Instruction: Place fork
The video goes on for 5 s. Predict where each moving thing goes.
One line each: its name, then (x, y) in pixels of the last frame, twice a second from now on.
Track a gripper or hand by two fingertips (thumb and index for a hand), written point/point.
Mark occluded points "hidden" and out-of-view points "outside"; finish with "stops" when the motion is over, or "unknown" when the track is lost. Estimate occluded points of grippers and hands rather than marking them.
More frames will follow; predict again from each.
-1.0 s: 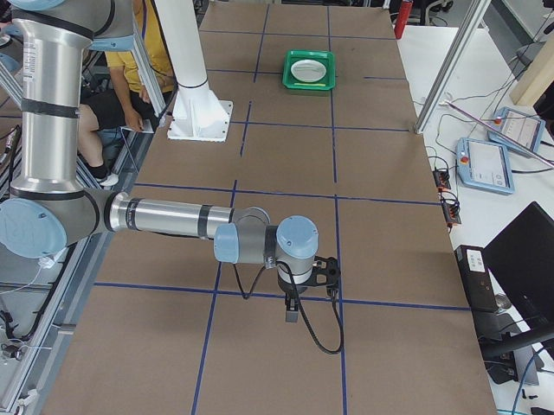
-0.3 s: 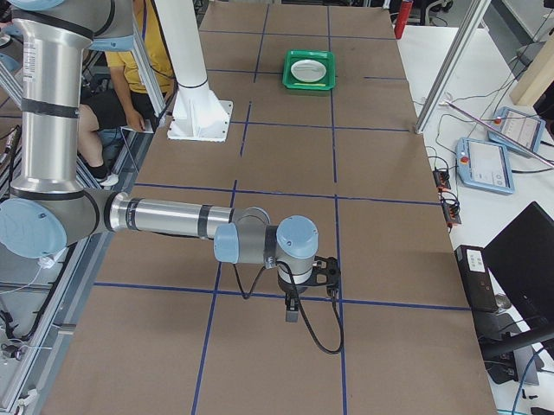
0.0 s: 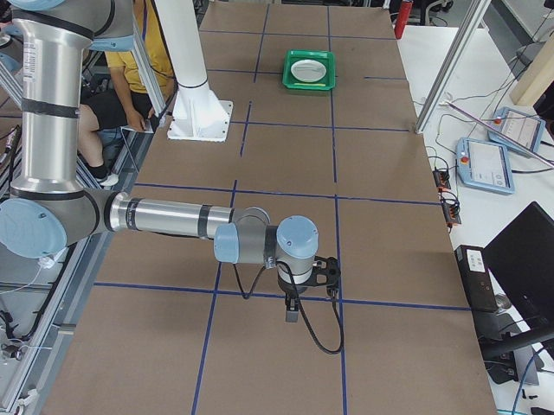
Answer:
hand on the left: (144, 124)/(142, 131) (144, 124)/(142, 131) (145, 124)/(144, 131) (144, 124)/(142, 131) (142, 125)/(139, 132) (142, 125)/(140, 133) (143, 125)/(142, 133) (143, 119)/(142, 126) (143, 109)/(142, 117) (144, 100)/(142, 108) (144, 99)/(142, 106)
hand on the right: (150, 114)/(150, 120) (147, 120)/(149, 127) (151, 124)/(151, 131) (146, 125)/(146, 132) (141, 126)/(142, 134) (146, 124)/(147, 132) (150, 122)/(153, 131) (148, 121)/(150, 129) (143, 119)/(145, 127) (138, 118)/(139, 126) (136, 117)/(138, 125)
robot's left gripper: outside/(308, 3) (311, 22)/(309, 28) (308, 47)/(307, 54) (305, 59)/(304, 66) (303, 65)/(302, 70) (303, 68)/(302, 73) stops

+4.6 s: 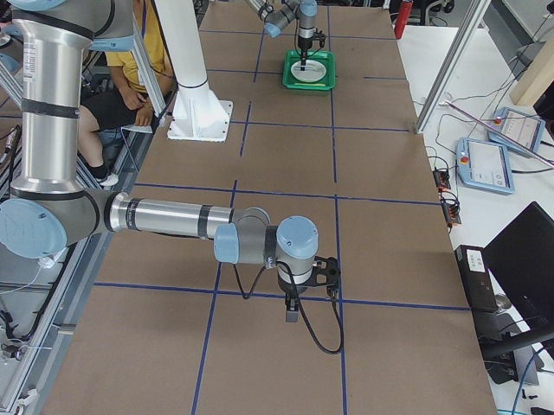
pale plastic fork: (309, 69) (314, 60) (319, 52) (320, 48) (317, 49) (311, 56) stops
hand on the left: (144, 99)/(142, 106) (144, 99)/(142, 106) (144, 99)/(141, 106) (144, 99)/(142, 106) (145, 100)/(144, 107) (146, 100)/(146, 107) (145, 101)/(145, 108) (132, 114)/(129, 122) (140, 118)/(138, 125) stops
hand on the right: (137, 118)/(138, 125) (136, 117)/(138, 125) (135, 117)/(137, 125) (134, 117)/(137, 125) (135, 117)/(138, 125) (137, 118)/(140, 126) (137, 118)/(140, 126) (134, 98)/(136, 104) outside outside outside
robot's left gripper: (301, 71)/(301, 73) (301, 69)/(301, 71) (310, 55)/(310, 57) (311, 48)/(311, 50) (309, 52)/(309, 54) (302, 58)/(302, 60) (301, 59)/(301, 61) (302, 52)/(302, 60) (313, 30)/(311, 37) (312, 0)/(309, 9) outside/(300, 1)

